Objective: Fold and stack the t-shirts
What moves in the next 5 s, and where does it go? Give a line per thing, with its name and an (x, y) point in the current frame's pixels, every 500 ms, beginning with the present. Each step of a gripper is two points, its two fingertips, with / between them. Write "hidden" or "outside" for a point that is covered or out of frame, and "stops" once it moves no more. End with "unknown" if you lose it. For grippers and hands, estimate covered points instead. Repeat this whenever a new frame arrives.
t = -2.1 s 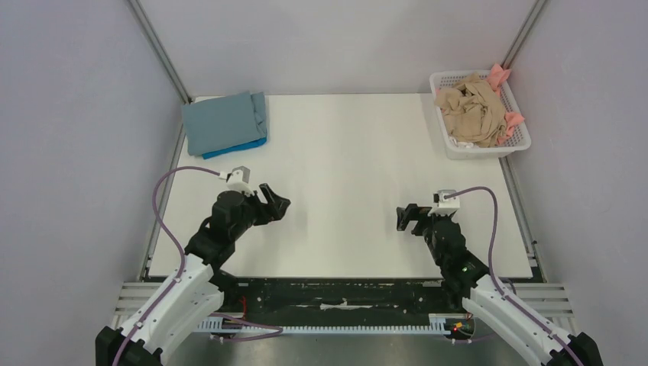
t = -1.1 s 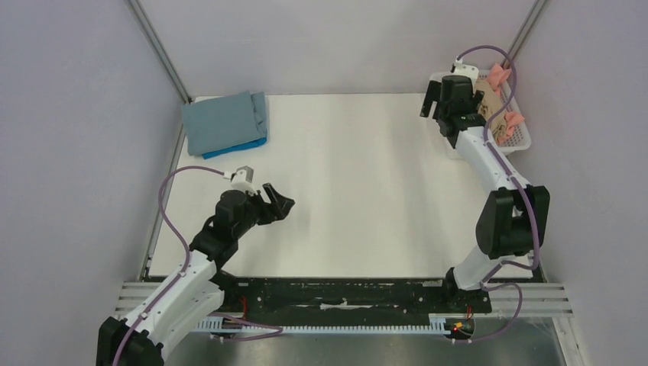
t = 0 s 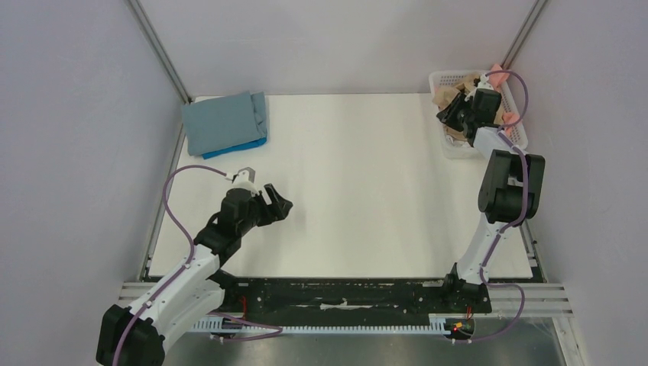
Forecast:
tan t-shirt: (471, 110) (470, 109) (469, 108) (438, 126) (383, 159) (335, 195) (351, 210) (351, 210) (351, 210) (352, 207) (354, 201)
robot's left gripper: (271, 208)/(290, 203) (271, 208)/(290, 203) (271, 207)/(290, 202) (271, 204)/(290, 200) (272, 204)/(291, 200) (271, 203)/(289, 199) (277, 211)/(295, 206) (297, 241)/(315, 243) (308, 255)/(329, 260) (312, 238)/(316, 238) (295, 209)/(295, 209)
robot's right gripper: (441, 116)/(448, 119) (448, 118)/(452, 120) (464, 98)/(468, 99) (433, 87)/(437, 85) (371, 125)/(372, 120) (369, 116)/(372, 114) (399, 199)/(425, 202) (403, 179)/(433, 178) (393, 189)/(422, 186) (392, 191)/(413, 190) (407, 178)/(408, 178)

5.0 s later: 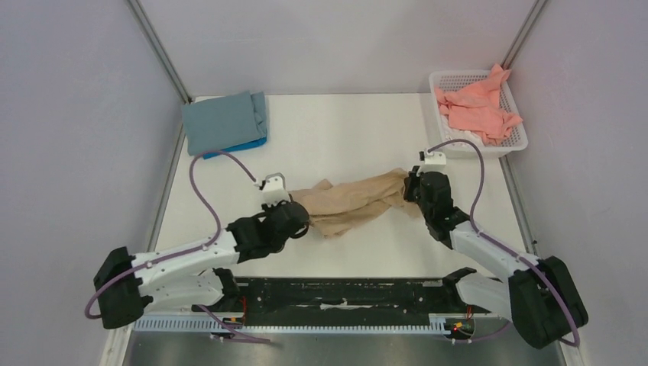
tan t-shirt: (354, 201) (340, 166) (343, 168) (343, 178) stops
robot's left gripper: (296, 211)/(296, 211) (258, 153)/(258, 153) (242, 159)/(242, 159) (278, 107)/(278, 107) (304, 108)/(324, 107) (291, 145)/(316, 144) (295, 234)/(319, 234) (271, 237)/(297, 229) (264, 215)/(286, 202) (253, 216)/(275, 202) (250, 244)/(267, 233)
robot's right gripper: (407, 178)/(407, 178) (441, 119)/(441, 119) (465, 134)/(465, 134) (433, 143)/(434, 143) (423, 144)/(448, 145) (419, 161)/(449, 165) (404, 195)/(430, 198) (400, 207)/(425, 211) (405, 204)/(430, 210) (410, 215)/(436, 221) (412, 219)/(439, 224)

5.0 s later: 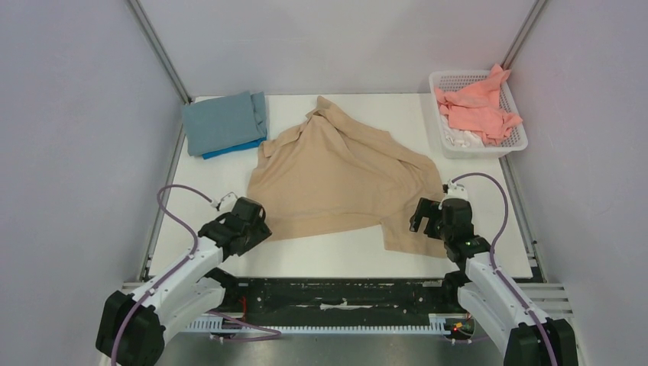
tan t-shirt: (343, 182) (344, 182) (345, 182) (345, 182) (345, 182) (345, 182) (351, 161) (341, 152) (349, 194) stops
robot's left gripper: (250, 244)/(266, 232) (270, 234)/(271, 234) (268, 224)/(268, 224) (266, 224)/(266, 224) (265, 224)/(265, 224) (265, 222)/(265, 222) (252, 159)/(252, 159) (179, 107)/(179, 107) (116, 126)/(116, 126) (145, 128)/(145, 128) (217, 115)/(217, 115)
robot's right gripper: (412, 219)/(439, 224) (414, 219)/(442, 224) (428, 224)/(457, 234) (432, 231)/(455, 241) (431, 221)/(438, 225) (427, 225)/(428, 226) (447, 156)/(447, 156) (518, 80)/(519, 80) (605, 81)/(606, 81) (568, 94)/(568, 94) (465, 100)/(466, 101)

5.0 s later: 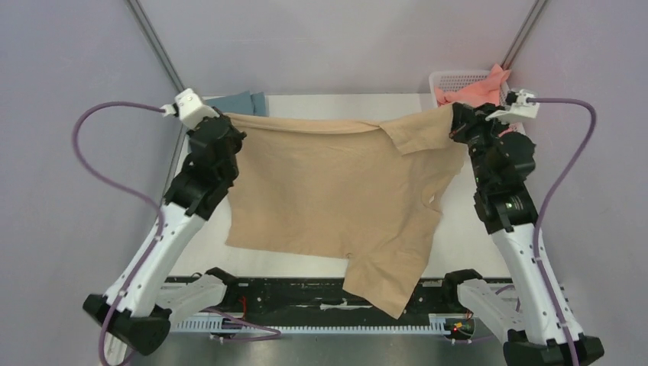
robot's left gripper: (224, 117)/(224, 117) (246, 116)/(246, 116) (254, 108)/(271, 99) (274, 126)/(293, 117) (323, 185)/(344, 184) (322, 196)/(342, 195) (324, 194)/(344, 193) (291, 197)/(314, 192) (225, 241)/(243, 224) (240, 223)/(244, 219) (242, 222)/(242, 222)
robot's right gripper: (459, 102)/(460, 102) (428, 109)/(429, 109) (395, 94)/(410, 96) (387, 108)/(413, 112) (375, 135)/(398, 140) (368, 114)/(389, 120) (368, 84)/(389, 91) (380, 139)/(408, 140) (394, 180)/(422, 182) (394, 179)/(422, 181) (378, 202)/(406, 197)

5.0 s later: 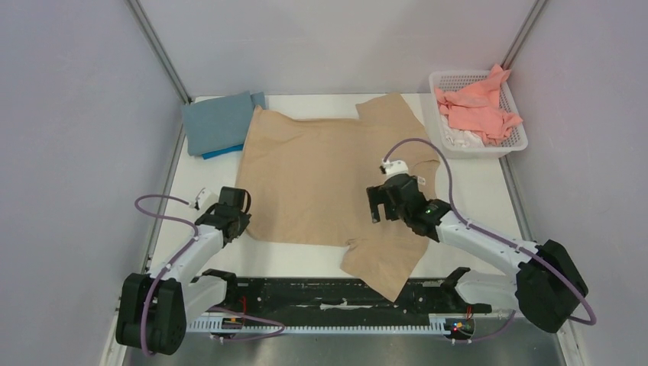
tan t-shirt: (339, 189) (339, 189) (339, 189) (339, 191) (339, 189) (339, 180) (341, 169) (340, 167) (338, 167) (338, 167) (341, 178)
robot's left gripper: (242, 222)/(242, 222) (242, 224)/(242, 224) (242, 224)/(242, 224) (240, 231)/(240, 231) (246, 234)/(246, 234) (248, 212)/(248, 212) (248, 192)/(248, 192) (241, 188)/(241, 188) (230, 185)/(241, 167) (248, 172)/(263, 154) (280, 192)/(296, 178)
robot's right gripper: (374, 209)/(402, 201) (377, 291)/(391, 269) (391, 294)/(392, 291) (398, 297)/(398, 296) (389, 252)/(390, 252) (400, 208)/(401, 208) (411, 185)/(411, 185) (409, 172)/(410, 172) (395, 149)/(412, 143) (381, 174)/(409, 168) (371, 201)/(397, 197)

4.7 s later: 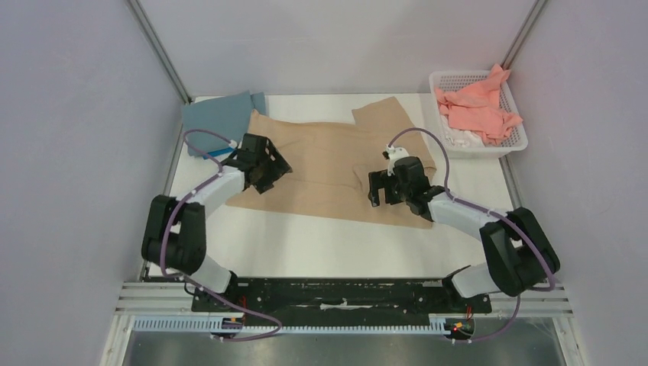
tan t-shirt: (338, 168) (344, 185) (346, 200) (348, 210) stops
robot's left gripper: (273, 184)/(290, 170) (285, 206)/(303, 194) (288, 240)/(305, 227) (288, 245)/(304, 232) (276, 227)/(296, 215) (242, 176)/(257, 160) (244, 168)/(256, 157) (251, 169)/(251, 169) stops
robot's right gripper: (370, 195)/(396, 189) (381, 211)/(408, 209) (390, 229)/(416, 227) (392, 239)/(419, 239) (398, 211)/(427, 212) (398, 191)/(427, 194) (396, 193)/(425, 195) (394, 193)/(424, 194) (383, 158)/(414, 158) (374, 108)/(401, 108) (379, 129)/(403, 127)

